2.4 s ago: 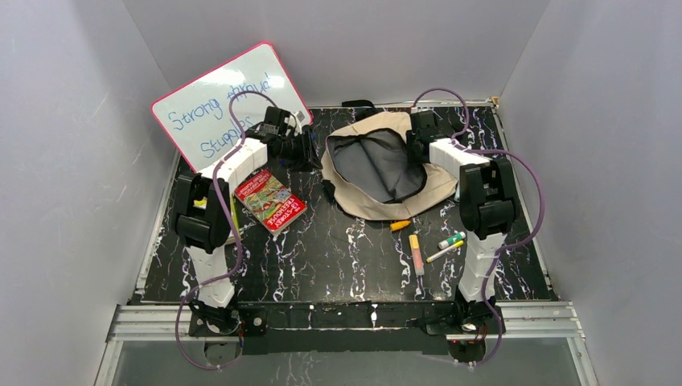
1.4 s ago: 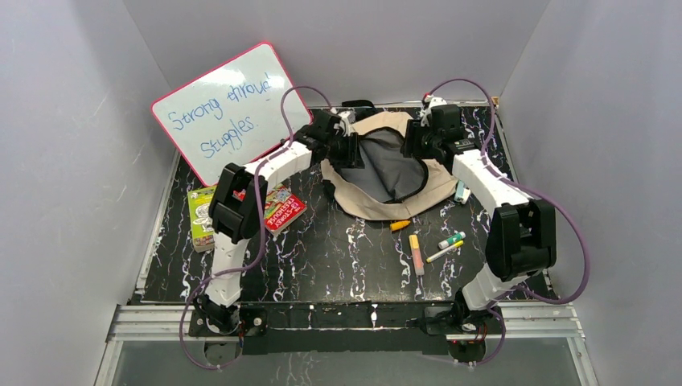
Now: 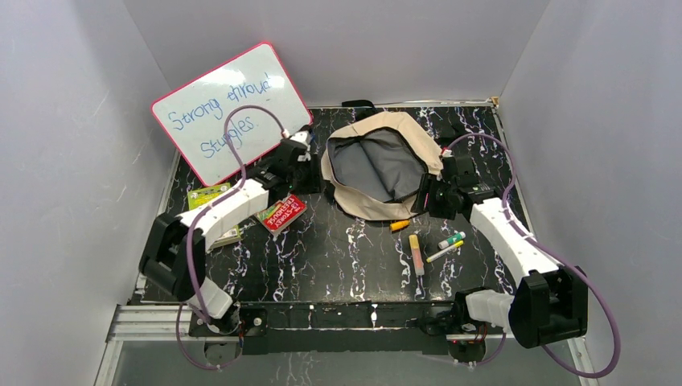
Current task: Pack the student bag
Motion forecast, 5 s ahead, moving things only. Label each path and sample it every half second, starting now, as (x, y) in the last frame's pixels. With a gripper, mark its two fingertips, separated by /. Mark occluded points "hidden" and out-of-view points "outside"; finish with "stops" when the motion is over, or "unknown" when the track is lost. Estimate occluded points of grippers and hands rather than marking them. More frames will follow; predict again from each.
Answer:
red paperback book: (271, 202) (271, 202) (271, 202) (272, 202) (275, 200) (286, 203) (294, 203) (297, 200) stops
robot's left gripper: (310, 186)/(324, 185) (248, 209)/(265, 196) (256, 224)/(272, 211) (259, 228)/(274, 216) (266, 223)/(273, 217) (276, 221)/(278, 219) (279, 216)/(281, 214) (283, 210)/(285, 208) (283, 205)/(285, 203) stops
robot's right gripper: (412, 209)/(430, 214) (342, 195)/(361, 191) (293, 192)/(308, 186) (286, 195)/(299, 190) (292, 194)/(292, 194) (312, 204)/(312, 204) (315, 213)/(324, 208) (324, 213)/(332, 199) (320, 223)/(321, 199) (318, 228)/(314, 207) (312, 211)/(310, 198)

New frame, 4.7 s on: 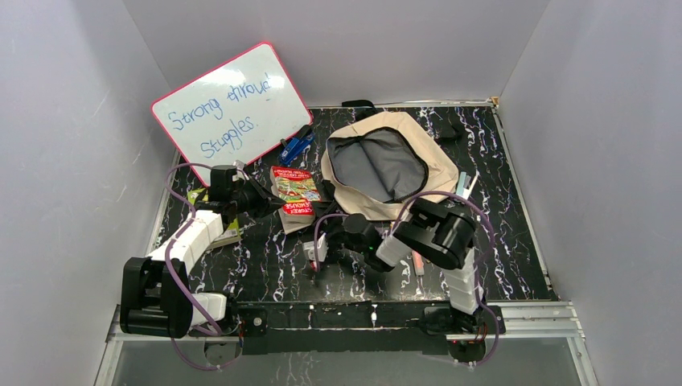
red paperback book: (295, 197) (295, 194) (295, 190) (298, 180) (332, 154) (342, 140) (340, 140) (341, 144) (341, 146) (340, 152) (332, 155)
robot's left gripper: (283, 204)/(285, 202) (282, 203)/(284, 201) (256, 191)/(273, 177) (240, 173)/(262, 161) (249, 161)/(270, 153) (282, 149)/(294, 145) (309, 152)/(318, 146) (320, 152)/(322, 148) (324, 156)/(325, 152) (325, 158)/(326, 157) (318, 163)/(319, 161)
robot's right gripper: (315, 222)/(311, 203) (311, 207)/(310, 202) (314, 205)/(314, 202) (311, 188)/(313, 184) (351, 164)/(353, 163) (367, 144)/(368, 145) (366, 145)/(365, 146) (365, 148)/(365, 150) (365, 150)/(365, 151) (365, 153)/(365, 155) (390, 146)/(411, 157)

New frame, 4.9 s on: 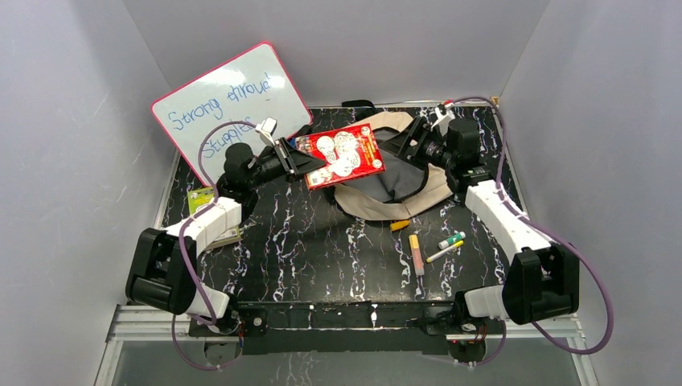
red paperback book: (340, 156) (322, 157) (313, 166) (303, 171) (302, 169) (314, 164) (331, 160) (340, 156) (354, 156) (362, 154) (368, 156)
beige backpack with grey lining: (388, 166) (388, 166) (388, 166) (388, 166) (388, 165) (382, 165) (372, 167) (367, 169) stops
robot's left gripper: (324, 163)/(325, 161) (307, 163)/(308, 161) (301, 171)/(303, 169) (287, 178)/(290, 176) (289, 178)/(292, 176) (295, 162)/(298, 160) (317, 164)/(320, 162) (329, 167)/(332, 165) (348, 162)/(350, 159) (363, 156)/(365, 153) (365, 158)/(370, 152)
robot's right gripper: (381, 144)/(395, 153) (402, 159)/(427, 167) (374, 158)/(400, 155) (371, 168)/(389, 156) (380, 165)/(385, 161) (382, 156)/(382, 156) (378, 142)/(378, 142) (374, 145)/(374, 145) (370, 141)/(370, 141) stops

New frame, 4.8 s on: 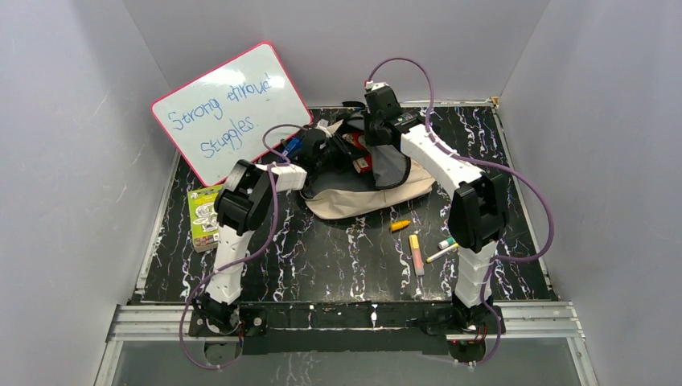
red paperback book: (367, 152) (369, 160) (367, 164) (362, 166) (359, 167) (359, 167) (359, 167) (359, 167) hidden hidden hidden
green paperback book: (214, 216) (214, 216) (214, 216) (214, 216) (214, 216) (214, 216) (214, 216) (227, 212) (237, 209) stops
robot's left gripper: (366, 156)/(368, 153) (358, 168)/(369, 157) (340, 167)/(360, 153) (298, 167)/(323, 157) (218, 201)/(245, 182) (184, 230)/(203, 202) (191, 240)/(202, 210) (213, 232)/(224, 205) (221, 239)/(235, 212) (224, 230)/(238, 206) (227, 226)/(239, 207)
robot's right gripper: (370, 140)/(370, 140) (371, 140)/(371, 140) (373, 141)/(373, 141) (367, 145)/(377, 143) (356, 156)/(373, 153) (319, 168)/(337, 163) (314, 177)/(332, 171) (311, 180)/(329, 174) (298, 185)/(313, 177) (273, 192)/(286, 187) (266, 199)/(276, 197)

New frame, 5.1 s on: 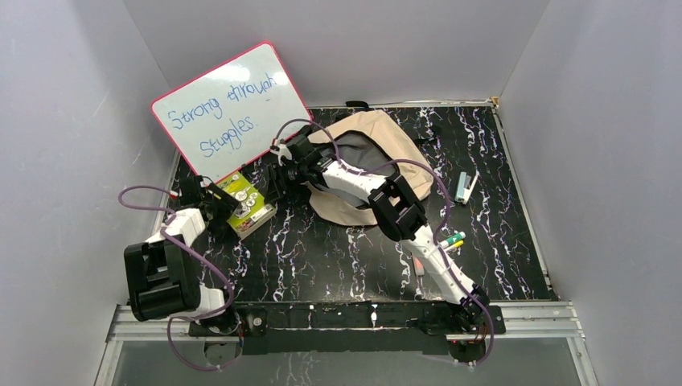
green paperback book: (242, 205) (257, 207) (277, 217) (280, 221) (278, 221) (274, 221) (268, 224) (272, 227) (277, 229) (281, 230) (283, 230)
robot's left gripper: (229, 224)/(241, 206) (240, 223)/(251, 206) (266, 239)/(279, 224) (244, 217)/(267, 200) (255, 188)/(279, 180) (260, 195)/(283, 187) (245, 205)/(270, 198) (245, 216)/(270, 207) (248, 228)/(273, 215) (244, 230)/(269, 217) (252, 236)/(276, 223)
robot's right gripper: (265, 202)/(274, 200) (274, 207)/(280, 205) (301, 226)/(309, 223) (314, 230)/(326, 225) (307, 237)/(318, 233) (296, 238)/(310, 234) (292, 229)/(307, 225) (295, 216)/(310, 213) (296, 210)/(312, 208) (302, 219)/(318, 218) (305, 222)/(317, 224)

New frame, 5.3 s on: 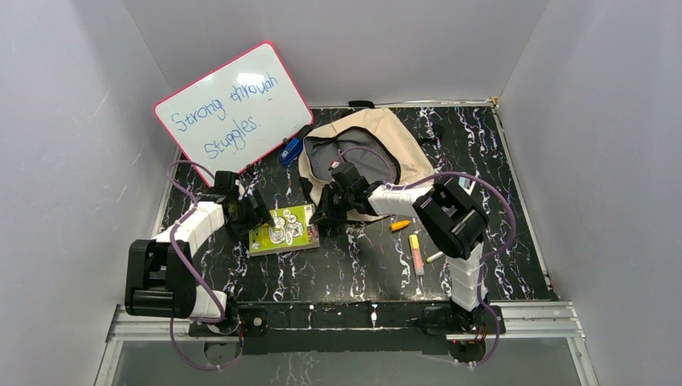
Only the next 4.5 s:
green paperback book: (283, 229) (287, 230) (292, 233) (294, 234) (293, 231) (291, 224) (289, 218) (286, 197) (290, 192) (303, 204)
robot's left gripper: (252, 237)/(275, 223) (246, 198)/(273, 188) (267, 189)/(288, 195) (286, 199)/(301, 211) (296, 217)/(305, 224) (302, 221)/(305, 224) (293, 205)/(297, 210) (283, 187)/(288, 194) (285, 189)/(289, 197) (296, 201)/(299, 211)
robot's right gripper: (312, 222)/(314, 222) (317, 219)/(317, 219) (324, 216)/(324, 216) (323, 213)/(323, 213) (323, 212)/(323, 212) (325, 211)/(325, 211) (327, 198)/(344, 177) (335, 179)/(360, 172) (335, 176)/(359, 165) (342, 210)/(354, 172)

